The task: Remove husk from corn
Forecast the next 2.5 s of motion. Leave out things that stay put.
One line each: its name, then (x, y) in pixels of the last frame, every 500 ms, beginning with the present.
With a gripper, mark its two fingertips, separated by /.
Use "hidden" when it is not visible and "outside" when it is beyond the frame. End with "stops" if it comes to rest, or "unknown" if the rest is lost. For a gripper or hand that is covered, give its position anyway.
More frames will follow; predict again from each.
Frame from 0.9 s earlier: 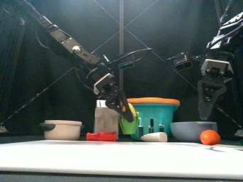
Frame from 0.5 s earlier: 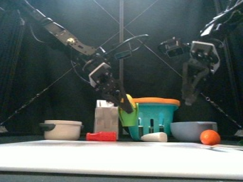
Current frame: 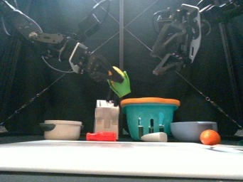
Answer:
toy corn with green husk: (119, 82) (123, 68) (123, 68) (120, 67) (119, 63) (121, 63)
left gripper: (122, 81)/(116, 81) (125, 65)/(118, 68) (125, 65)/(119, 68) (126, 63)/(119, 67) (127, 60)/(120, 64) (129, 59)/(121, 63)
right gripper: (152, 55)/(155, 73) (132, 52)/(136, 70) (129, 57)/(133, 68) (129, 65)/(131, 68) (130, 69)/(132, 71) (133, 66)/(135, 69)

